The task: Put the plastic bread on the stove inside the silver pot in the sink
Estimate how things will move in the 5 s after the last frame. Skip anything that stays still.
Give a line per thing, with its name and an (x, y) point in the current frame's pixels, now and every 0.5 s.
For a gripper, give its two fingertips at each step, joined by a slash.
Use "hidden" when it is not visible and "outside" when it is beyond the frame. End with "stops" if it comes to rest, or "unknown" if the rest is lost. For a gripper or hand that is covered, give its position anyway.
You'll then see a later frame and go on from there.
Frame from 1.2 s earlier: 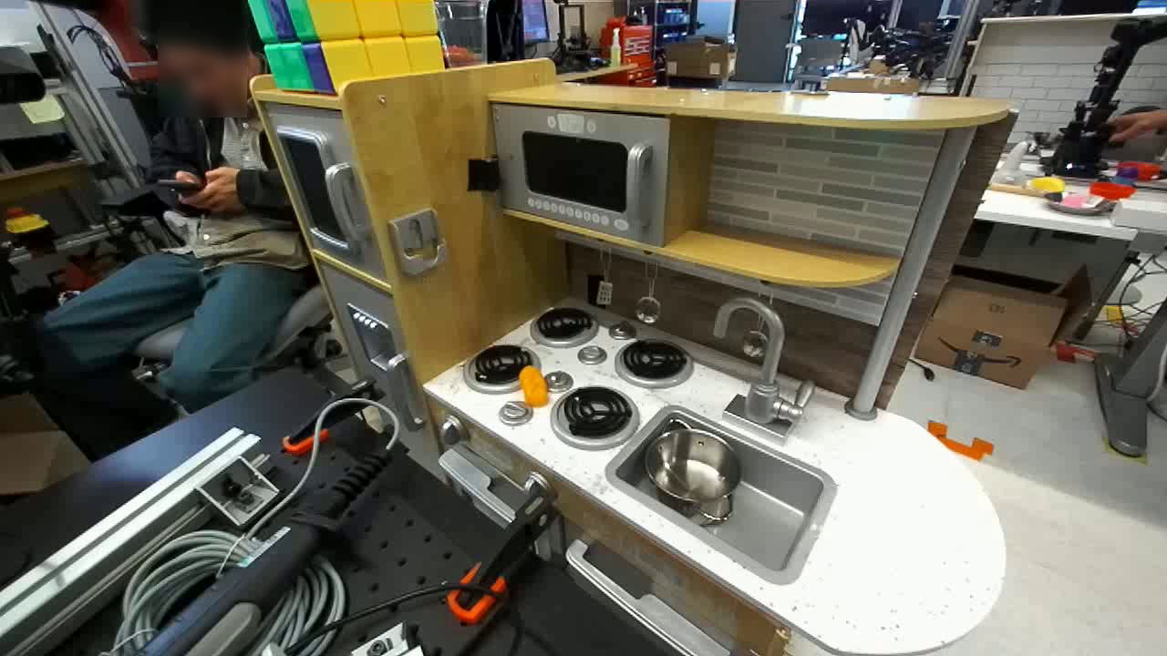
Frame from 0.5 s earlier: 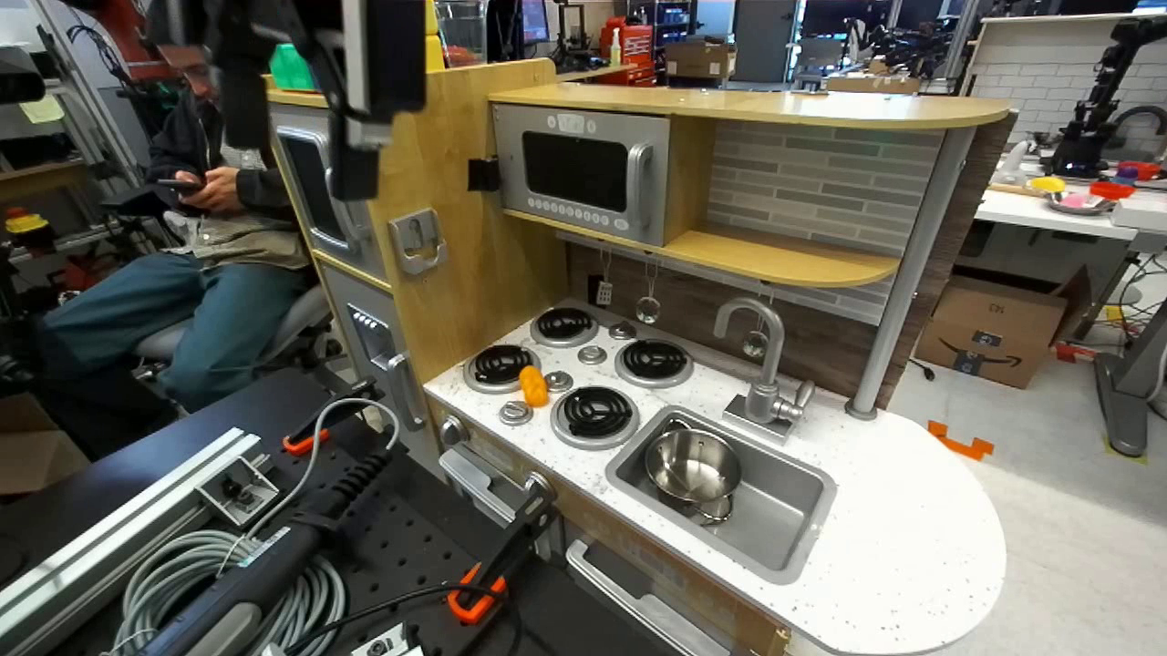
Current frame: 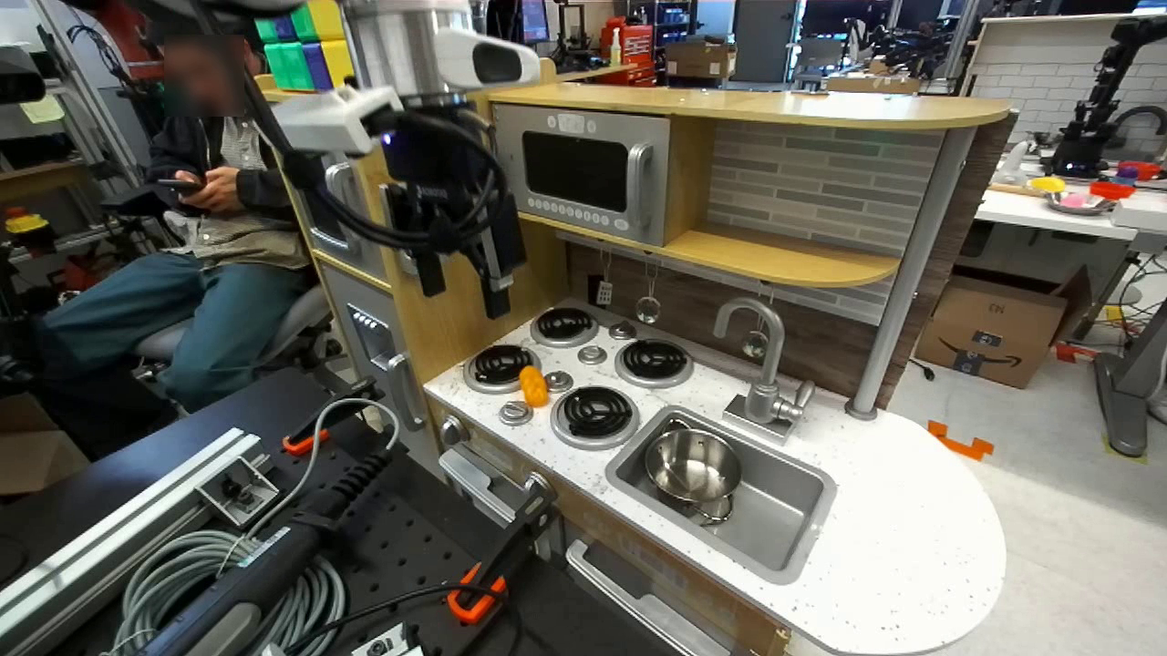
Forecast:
gripper: (498, 312)/(439, 293) (525, 374)/(484, 354) (529, 381)/(490, 360) (576, 381)/(518, 372) (587, 376)/(522, 375) (573, 370)/(510, 371) (576, 363)/(515, 375) (569, 365)/(509, 377) (571, 369)/(512, 381) (566, 371)/(512, 380) (548, 381)/(508, 387)

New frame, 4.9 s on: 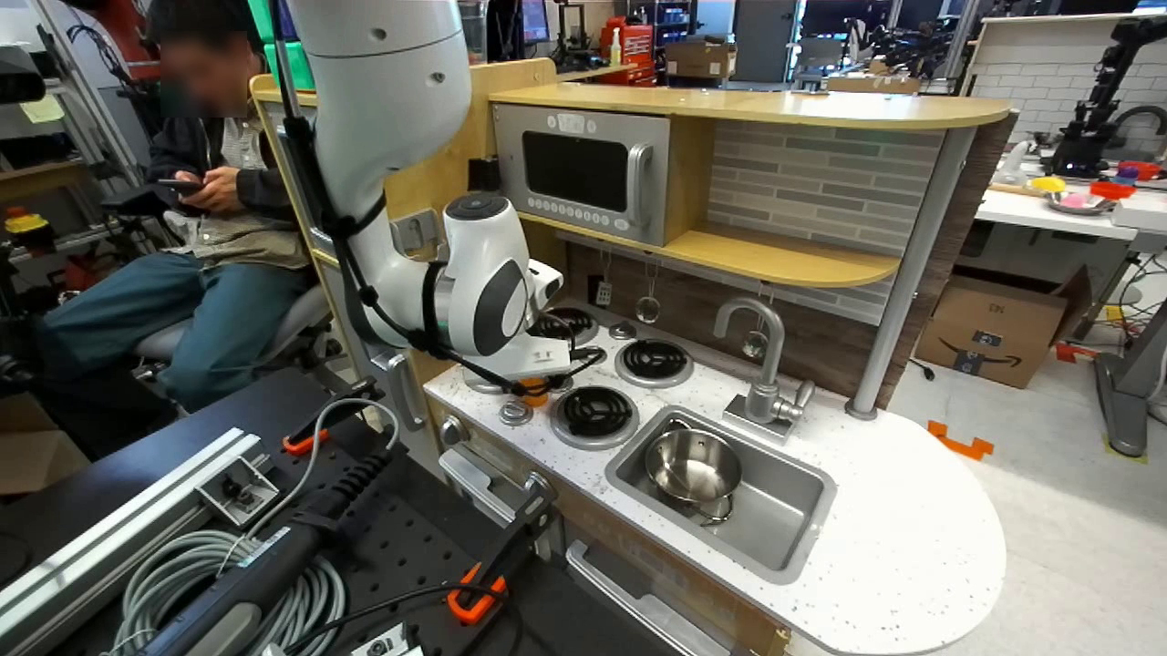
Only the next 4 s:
orange plastic bread: (532, 384) (540, 383) (545, 383) hidden hidden (695, 426) (684, 443) (683, 473) (688, 481)
gripper: (550, 380)/(507, 387) (537, 383)/(522, 385) (605, 385)/(589, 385) (680, 455)/(661, 451) (687, 478)/(670, 469) (705, 442)/(689, 432) (712, 448)/(696, 438) (698, 472)/(670, 451) (690, 455)/(639, 417)

